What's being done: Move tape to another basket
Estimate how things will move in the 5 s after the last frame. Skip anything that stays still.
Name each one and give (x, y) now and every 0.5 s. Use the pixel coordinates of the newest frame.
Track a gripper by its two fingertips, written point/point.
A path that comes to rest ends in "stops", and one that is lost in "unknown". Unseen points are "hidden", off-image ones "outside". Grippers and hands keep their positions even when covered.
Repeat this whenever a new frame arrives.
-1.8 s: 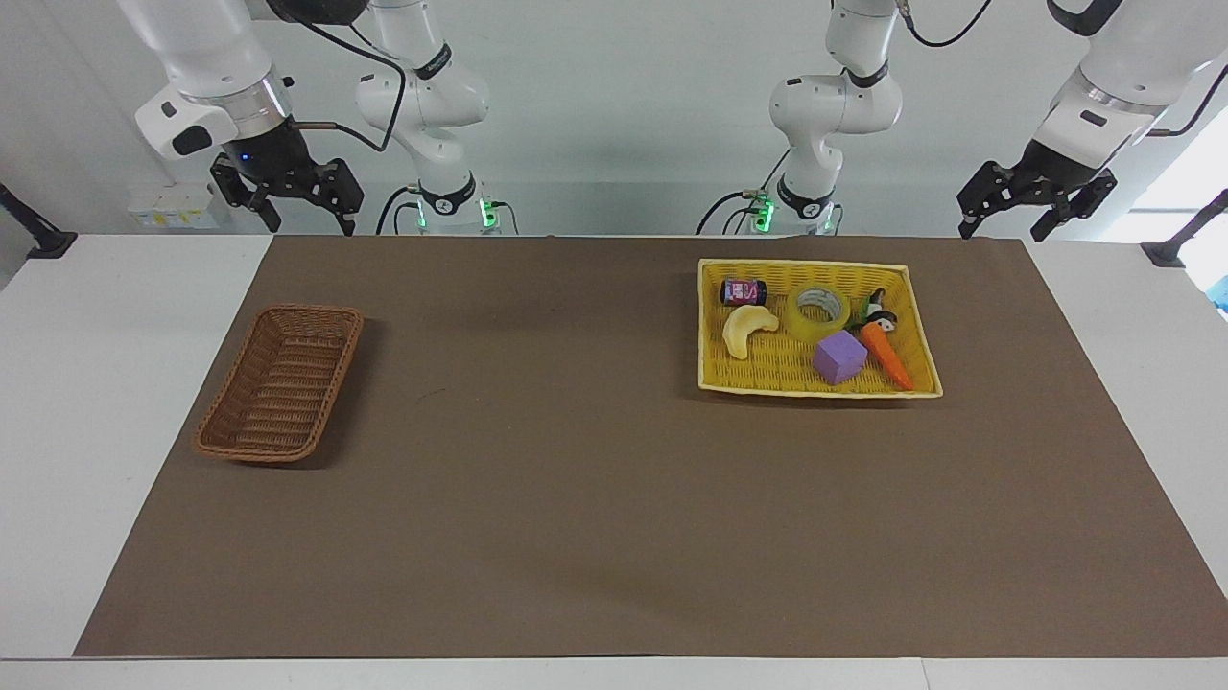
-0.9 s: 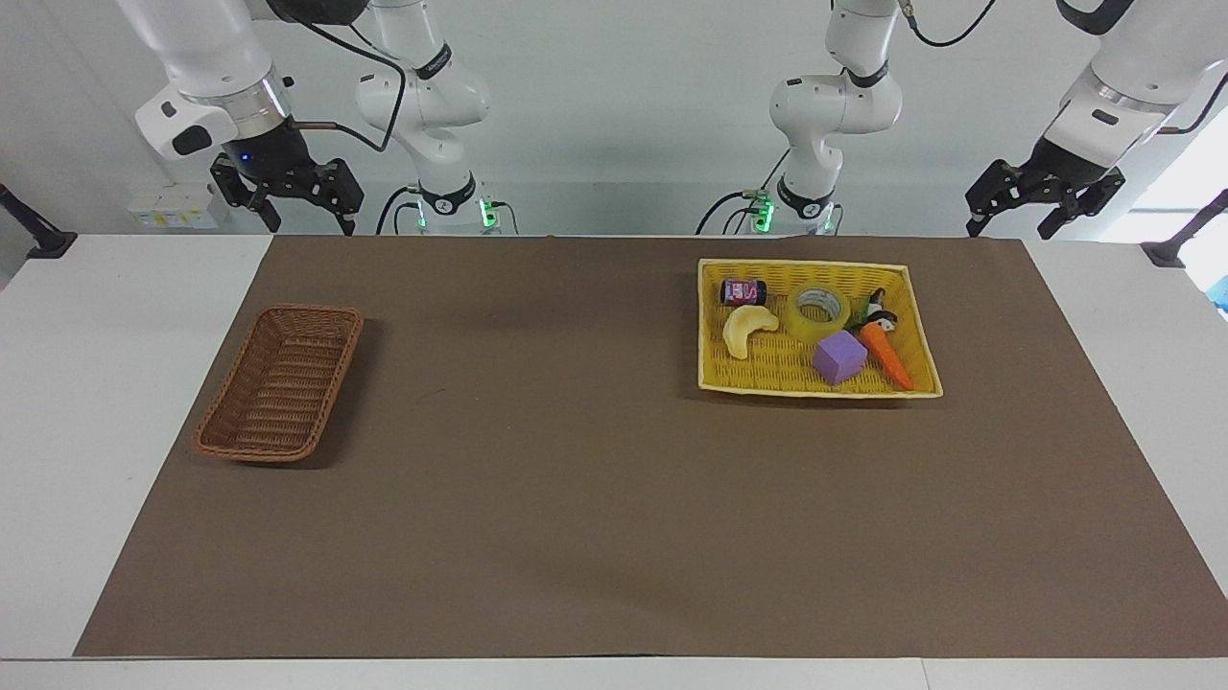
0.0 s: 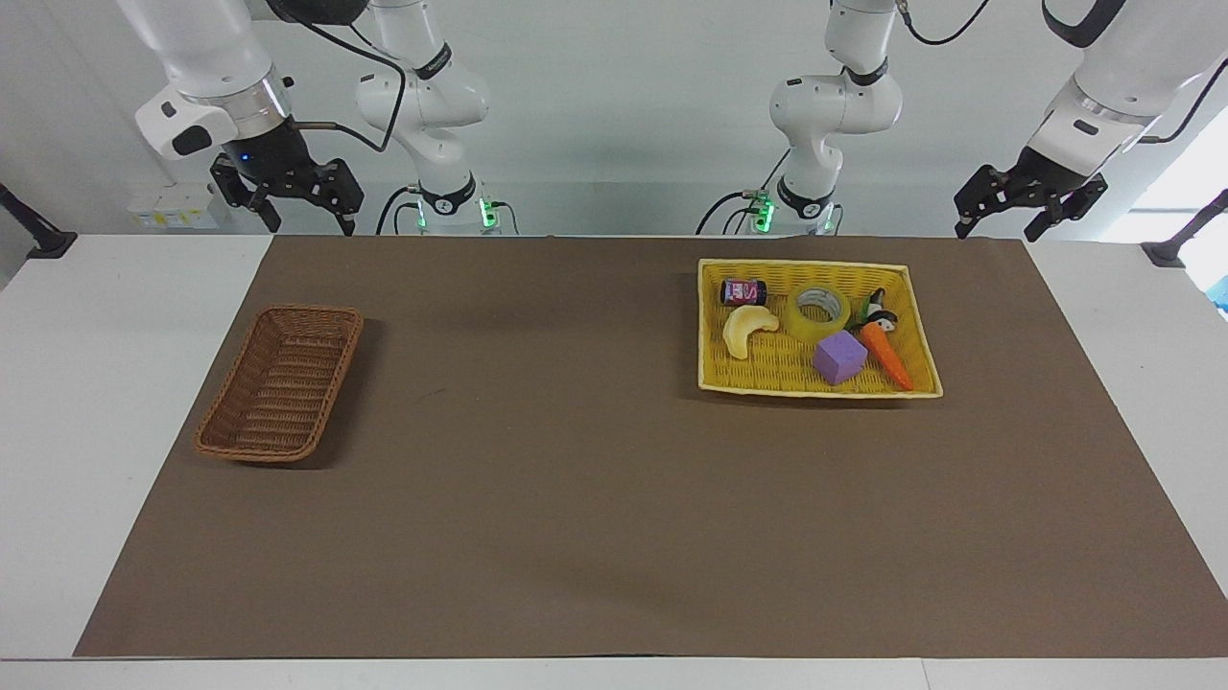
yellow tape roll: (817, 312) (817, 312) (817, 312) (817, 312) (817, 312) (817, 312) (817, 312) (817, 312) (810, 308) (818, 289) (851, 259)
robot's left gripper: (966, 232)/(1031, 235) (933, 252)/(995, 256) (892, 271)/(949, 277) (859, 295)/(911, 301) (815, 302)/(863, 310) (809, 303)/(855, 310) (809, 303)/(855, 310) (811, 304)/(851, 310) (825, 308)/(836, 310) (853, 279)/(866, 282) (890, 250)/(904, 251)
robot's right gripper: (279, 225)/(348, 229) (279, 225)/(348, 229) (279, 225)/(348, 229) (279, 225)/(348, 229) (279, 225)/(348, 229) (280, 225)/(348, 229) (280, 225)/(348, 229) (280, 225)/(348, 228) (280, 225)/(348, 228) (280, 225)/(348, 229) (330, 229)/(391, 221)

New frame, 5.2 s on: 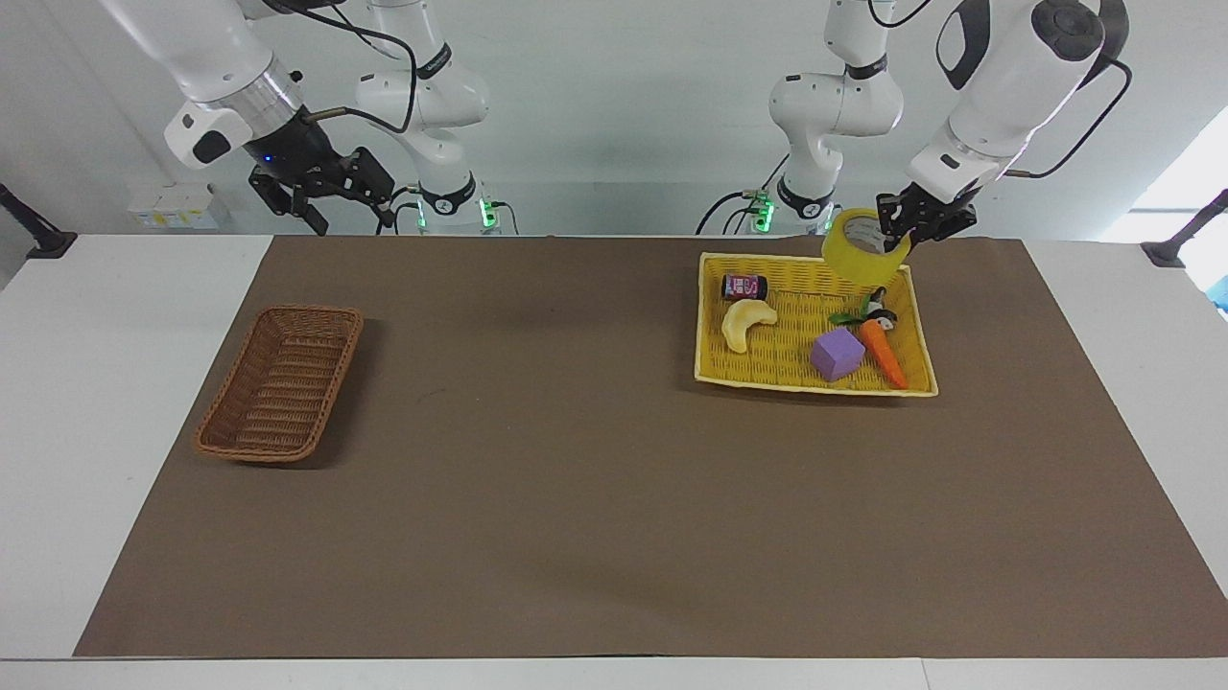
yellow tape roll: (865, 247) (769, 222) (661, 201) (616, 205) (610, 205) (610, 205) (601, 213) (522, 223) (444, 237) (360, 291) (308, 334)
robot's left gripper: (887, 246)/(901, 247) (789, 228)/(801, 232) (681, 212)/(693, 217) (633, 210)/(644, 215) (630, 211)/(641, 216) (627, 210)/(643, 217) (655, 189)/(697, 211) (753, 231)/(799, 238) (877, 249)/(936, 249) (921, 238)/(986, 237) (942, 249)/(1008, 249)
robot's right gripper: (369, 230)/(428, 213) (480, 218)/(532, 189) (588, 214)/(632, 185) (590, 202)/(633, 173) (570, 208)/(607, 180) (584, 202)/(612, 182) (582, 200)/(606, 185) (529, 207)/(551, 193) (383, 234)/(398, 222) (318, 303)/(334, 288) (288, 326)/(303, 311)

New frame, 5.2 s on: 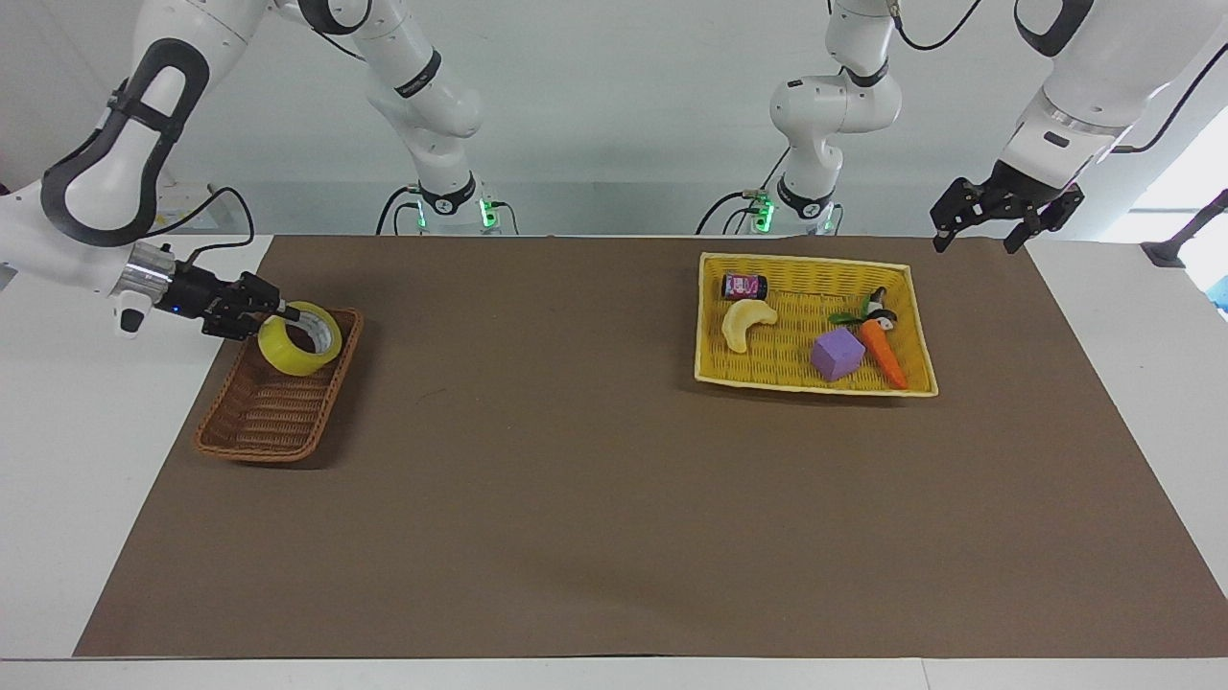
yellow tape roll: (299, 339) (294, 349) (286, 360) (280, 368) (271, 374) stops
robot's right gripper: (282, 332)/(298, 316) (275, 344)/(292, 328) (260, 356)/(288, 329) (234, 369)/(271, 335) (215, 364)/(272, 331) (258, 313)/(330, 296) (302, 271)/(374, 266) (298, 205)/(369, 203) (291, 203)/(361, 203) (270, 205)/(338, 207) (273, 205)/(341, 207)

